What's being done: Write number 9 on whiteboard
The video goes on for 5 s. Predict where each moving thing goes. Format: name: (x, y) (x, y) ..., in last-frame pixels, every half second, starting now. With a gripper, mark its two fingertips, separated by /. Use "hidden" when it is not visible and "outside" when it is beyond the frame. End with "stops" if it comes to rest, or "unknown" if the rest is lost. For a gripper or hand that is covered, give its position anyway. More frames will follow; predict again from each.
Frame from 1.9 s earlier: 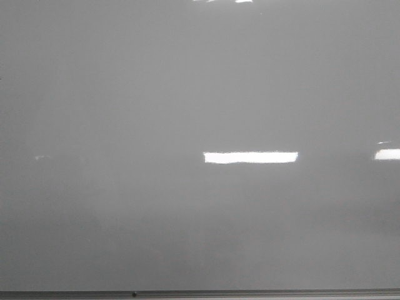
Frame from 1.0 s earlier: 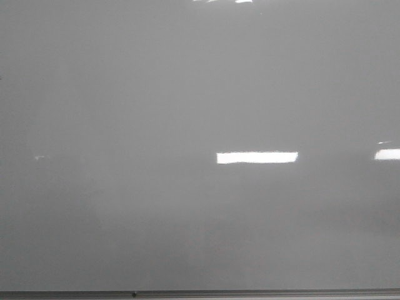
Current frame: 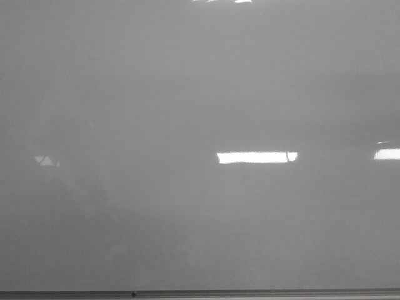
whiteboard marker with taped red magnet: hidden hidden hidden hidden hidden hidden (54, 69) (65, 81) (68, 85) (73, 85) (213, 66)
robot's left gripper: outside outside outside outside outside outside (45, 162)/(47, 164) (95, 203)/(87, 213) (95, 203)/(87, 213) (100, 198)/(92, 209) (117, 137)/(108, 168)
robot's right gripper: outside outside outside outside outside outside outside outside (34, 40)/(99, 51) (49, 57)/(71, 60) (218, 36)/(228, 40)

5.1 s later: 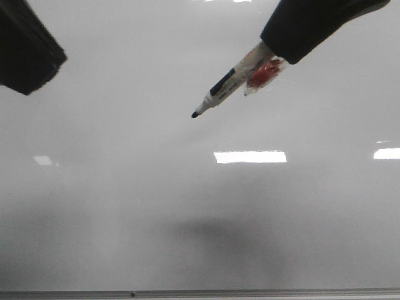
whiteboard marker with taped red magnet: (256, 61) (252, 41) (224, 43) (207, 70) (224, 52) (212, 106) (209, 62) (141, 52) (91, 58) (88, 57) hidden
robot's left gripper: (97, 125)/(90, 143) outside outside outside outside outside outside (47, 109)/(40, 142) (116, 147)/(111, 176) (115, 153)/(113, 165) (11, 113)/(18, 115)
robot's right gripper: (255, 41)/(265, 44) (256, 24)/(268, 26) (224, 26)/(236, 28) (216, 64)/(227, 65) (232, 32)/(243, 34) (220, 93)/(231, 94) (209, 90)/(219, 89) (157, 36)/(163, 33) (84, 37)/(94, 32) (75, 27)/(103, 19) outside

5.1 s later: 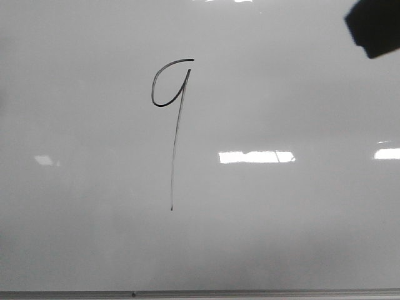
robot's right gripper: (332, 11)/(345, 10) outside stops

